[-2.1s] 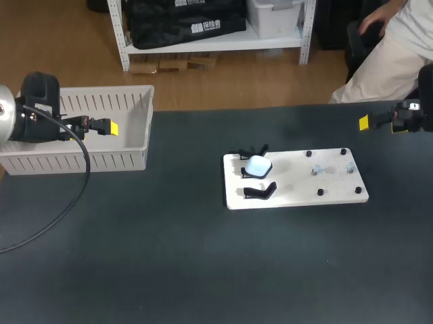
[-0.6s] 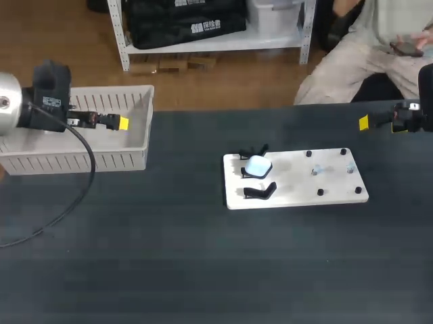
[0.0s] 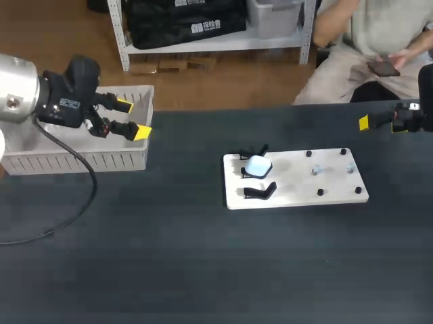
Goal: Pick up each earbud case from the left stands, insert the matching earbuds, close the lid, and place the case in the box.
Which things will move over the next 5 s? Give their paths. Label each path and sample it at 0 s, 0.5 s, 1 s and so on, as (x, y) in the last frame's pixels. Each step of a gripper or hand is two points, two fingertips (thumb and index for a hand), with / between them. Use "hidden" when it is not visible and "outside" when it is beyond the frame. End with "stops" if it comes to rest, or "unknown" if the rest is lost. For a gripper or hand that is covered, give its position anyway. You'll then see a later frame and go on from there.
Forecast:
light blue earbud case: (258, 166) (258, 166) (258, 166) (258, 166) (258, 166) (258, 166) (258, 166) (258, 166) (258, 166) (257, 157) (253, 145)
hand on the left: outside outside (336, 14)/(330, 26) (314, 26)/(309, 37) (287, 43)/(281, 51) (292, 70)/(292, 81) (285, 66)/(281, 74) (283, 75)/(279, 83) (294, 71)/(296, 83) (306, 50)/(307, 66) (292, 64)/(285, 81)
hand on the right: (390, 56)/(380, 63) (376, 50)/(363, 59) (346, 47)/(337, 56) (339, 43)/(332, 52) (338, 39)/(332, 48) (326, 40)/(318, 47) (328, 42)/(320, 51) (330, 43)/(322, 52) (328, 41)/(320, 51) (349, 63)/(350, 67) (380, 86)/(395, 86)
robot's left gripper: (130, 108)/(147, 131) (168, 119)/(170, 150) (205, 137)/(206, 165) (228, 153)/(228, 174) (239, 158)/(240, 177) (248, 160)/(249, 172) (253, 162)/(253, 173) (255, 162)/(256, 174) (257, 163)/(257, 173) (257, 162)/(257, 169) (252, 138)/(252, 145)

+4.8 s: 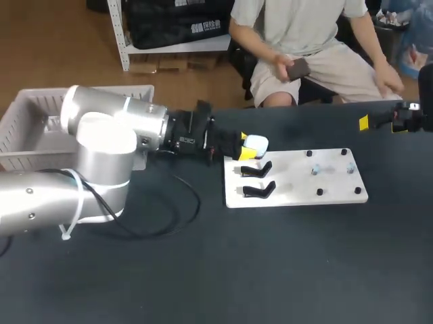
light blue earbud case: (255, 146) (249, 143) (245, 142) (249, 144) (256, 148) (264, 153) (269, 156) stops
hand on the left: (293, 63)/(286, 80) (291, 66)/(285, 82) (288, 67)/(283, 84) (295, 70)/(290, 86) (314, 78)/(310, 93) (334, 87)/(330, 99) outside (363, 89)/(359, 101) outside outside outside
hand on the right: (383, 94)/(399, 92) (377, 75)/(388, 76) (369, 65)/(376, 68) (363, 67)/(369, 70) outside outside outside outside outside outside outside
robot's left gripper: (255, 145)/(255, 152) (246, 140)/(247, 147) (246, 140)/(246, 148) (246, 140)/(247, 148) (258, 146)/(258, 154) (267, 150)/(268, 158) (270, 155)/(271, 164) stops
robot's right gripper: (363, 127)/(393, 129) (363, 127)/(393, 129) (363, 127)/(393, 129) (362, 127)/(392, 129) (343, 133)/(372, 129) (323, 153)/(354, 146) (297, 165)/(329, 155) (284, 174)/(315, 164) (275, 170)/(306, 161) (275, 168)/(306, 160) (275, 166)/(306, 158)

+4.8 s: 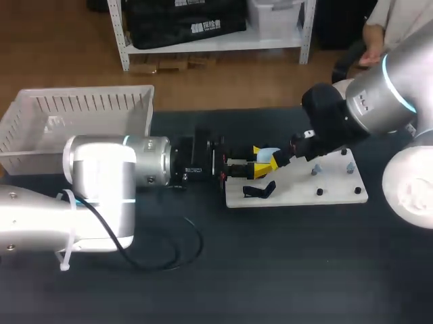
light blue earbud: (350, 167) (350, 167) (350, 167) (350, 167) (350, 167) (350, 167) (350, 167) (350, 167) (350, 167) (352, 167) (344, 161)
robot's right gripper: (276, 167)/(307, 158) (275, 165)/(306, 157) (277, 154)/(308, 147) (315, 139)/(349, 128) (342, 158)/(378, 142) (347, 167)/(368, 159) (346, 165)/(364, 161) (346, 169)/(362, 165) (347, 171)/(360, 168) (351, 169)/(359, 167) (350, 167)/(357, 165)

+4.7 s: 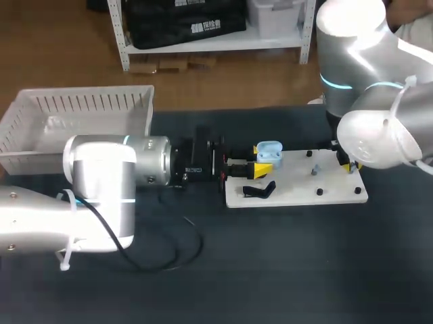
light blue earbud: (353, 167) (338, 158) (323, 149) (301, 144) (294, 144) (283, 140) (274, 144) (273, 146) stops
robot's right gripper: (352, 169)/(358, 167) (347, 163)/(354, 161) (333, 147)/(341, 145) (300, 145)/(308, 142) (292, 145)/(300, 143) (284, 139)/(293, 139) (274, 146)/(282, 147) (275, 146)/(283, 147) (273, 146)/(280, 148) (274, 151)/(280, 153) (275, 149)/(281, 152)

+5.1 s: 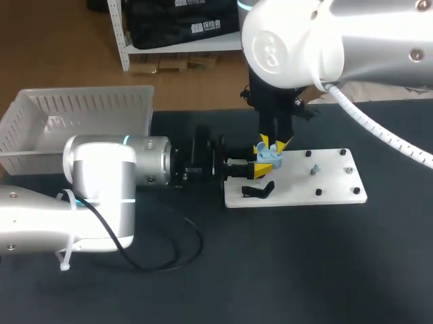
robot's right gripper: (275, 149)/(281, 152) (275, 149)/(282, 151) (276, 150)/(283, 153) (271, 150)/(285, 155) (272, 137)/(299, 145) (315, 137)/(343, 141) (326, 151)/(346, 154) (324, 162)/(341, 163) (320, 169)/(334, 169) (316, 170)/(330, 171) (316, 170)/(328, 171)

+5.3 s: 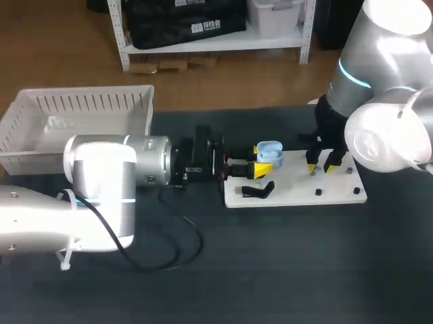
light blue earbud: (316, 169) (316, 169) (317, 169) (323, 156) (327, 137) (316, 121) (288, 124) (268, 127) (267, 128) (267, 134) (267, 140)
robot's right gripper: (314, 170)/(326, 171) (315, 171)/(325, 172) (316, 171)/(322, 171) (317, 164)/(324, 165) (330, 139)/(337, 139) (316, 121)/(324, 120) (283, 127)/(291, 126) (265, 129)/(273, 128) (265, 130)/(272, 128) (263, 138)/(270, 135) (265, 144)/(271, 140)

